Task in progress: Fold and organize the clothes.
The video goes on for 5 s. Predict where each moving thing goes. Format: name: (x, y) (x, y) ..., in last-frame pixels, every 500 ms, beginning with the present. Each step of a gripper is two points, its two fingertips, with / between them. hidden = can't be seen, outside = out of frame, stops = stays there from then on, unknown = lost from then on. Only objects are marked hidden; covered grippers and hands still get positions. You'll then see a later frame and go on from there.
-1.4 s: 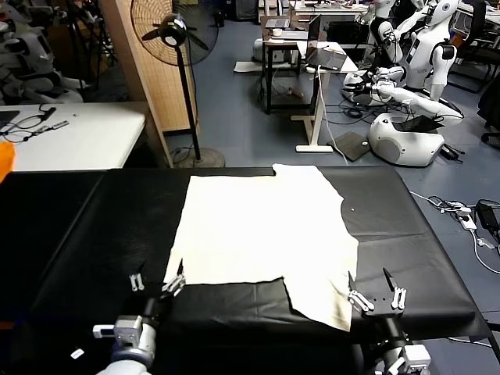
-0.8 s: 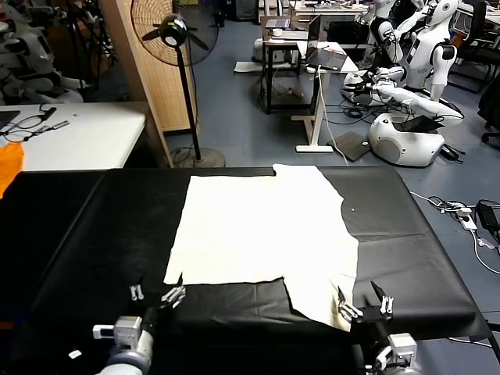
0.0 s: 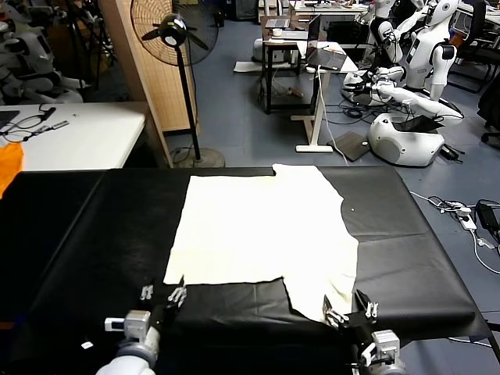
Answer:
pale yellow T-shirt: (270, 234) (271, 236) (273, 238) (274, 238) (274, 238) (274, 239) (272, 233) (271, 227) (270, 220) (269, 215) (269, 215)
robot's left gripper: (163, 276)/(187, 277) (175, 279)/(178, 280) (175, 284)/(178, 284) (170, 286)/(178, 286) (158, 284)/(190, 286) (178, 289)/(181, 289) (171, 280)/(174, 280) (176, 249)/(178, 250) (187, 239)/(189, 240) (188, 232)/(190, 233) (182, 226)/(202, 232)
robot's right gripper: (355, 290)/(323, 295) (354, 294)/(323, 297) (349, 298)/(346, 298) (349, 299)/(347, 299) (349, 299)/(347, 299) (352, 297)/(349, 297) (358, 271)/(355, 271) (359, 237)/(356, 238) (351, 220)/(349, 220) (348, 218)/(346, 219) (354, 226)/(332, 228)

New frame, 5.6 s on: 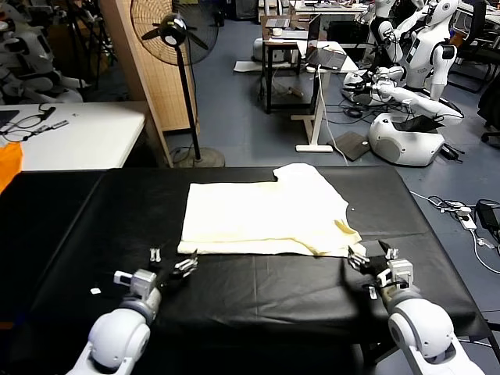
pale yellow T-shirt: (269, 215) (269, 215) (269, 220) (269, 242) (265, 255) (265, 255) (265, 255) (265, 255) (265, 255) (264, 255) (263, 252)
robot's left gripper: (172, 242)/(201, 250) (175, 243)/(199, 248) (182, 255)/(185, 256) (174, 278)/(177, 278) (164, 291)/(183, 296) (167, 242)/(199, 249) (172, 214)/(199, 219) (171, 206)/(197, 211) (164, 216)/(189, 219) (177, 219)/(183, 219) (181, 215)/(183, 215)
robot's right gripper: (378, 242)/(347, 246) (372, 244)/(348, 248) (365, 255)/(363, 255) (373, 282)/(371, 282) (373, 271)/(352, 274) (363, 233)/(333, 238) (358, 202)/(333, 206) (331, 193)/(309, 199) (320, 193)/(299, 200) (314, 194)/(301, 198) (312, 193)/(311, 194)

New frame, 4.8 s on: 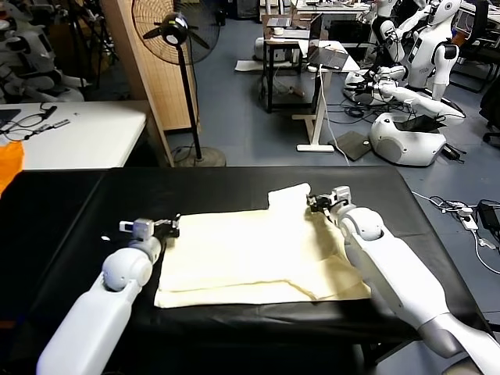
pale yellow T-shirt: (262, 253) (263, 249) (262, 257) (262, 266) (263, 270) (263, 270) (263, 270) (252, 267) (196, 255) (149, 243) (157, 242)
robot's left gripper: (180, 218)/(182, 218) (180, 213)/(182, 214) (175, 220)/(178, 220) (171, 240)/(173, 241) (173, 256)/(178, 257) (149, 253)/(180, 257) (156, 267)/(186, 267) (170, 271)/(174, 271) (120, 246)/(124, 246) (51, 212)/(54, 212) (126, 200)/(130, 201)
robot's right gripper: (310, 196)/(308, 197) (318, 190)/(316, 191) (329, 209)/(327, 210) (342, 232)/(340, 233) (341, 256)/(337, 258) (358, 244)/(328, 254) (360, 240)/(330, 250) (362, 237)/(331, 246) (355, 228)/(324, 234) (356, 230)/(325, 234) (360, 234)/(329, 238)

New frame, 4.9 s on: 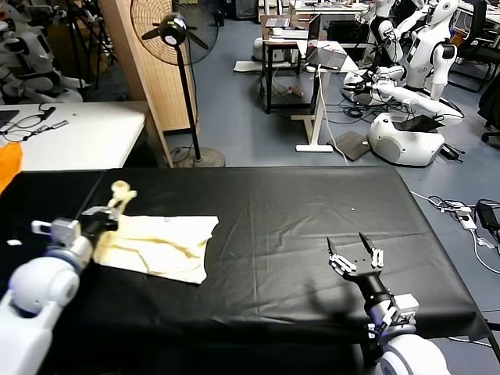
pale yellow T-shirt: (155, 242) (162, 244) (169, 245) (168, 245) (136, 239) (104, 233) (86, 230) (126, 234) (166, 238) stops
robot's left gripper: (108, 201)/(111, 202) (186, 223)/(189, 224) (182, 216)/(210, 224) (120, 234)/(148, 233) (130, 242)/(147, 241) (117, 233)/(120, 232) (35, 222)/(39, 222) (93, 193)/(97, 193) (198, 228)/(213, 232) (189, 205)/(219, 213) (162, 193)/(195, 201)
robot's right gripper: (359, 233)/(328, 237) (362, 235)/(330, 239) (358, 234)/(326, 238) (353, 239)/(321, 244) (355, 239)/(323, 244) (349, 236)/(318, 241) (347, 236)/(316, 241) (352, 239)/(320, 244) (351, 243)/(319, 248) (312, 244)/(283, 249) (240, 223)/(213, 232)

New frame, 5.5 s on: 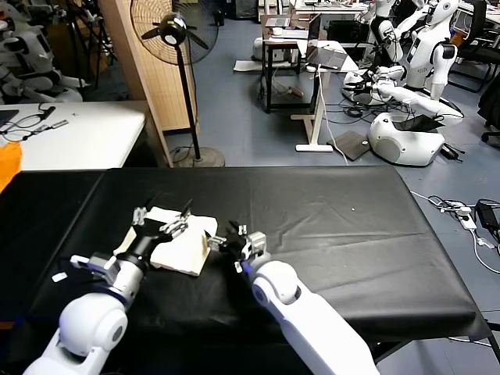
pale yellow T-shirt: (169, 239) (178, 238) (209, 232) (241, 225) (249, 223) stops
robot's left gripper: (161, 195)/(193, 203) (162, 197)/(194, 204) (163, 198)/(195, 204) (169, 199)/(201, 205) (171, 194)/(202, 203) (153, 219)/(185, 223) (154, 227)/(187, 231) stops
robot's right gripper: (229, 222)/(203, 231) (218, 228)/(208, 232) (235, 223)/(233, 224) (281, 213)/(279, 214) (323, 199)/(296, 204) (383, 225)/(351, 224) (399, 224)/(365, 221) (399, 228)/(365, 225) (396, 228)/(362, 227) (393, 230)/(359, 229) (393, 230)/(358, 229)

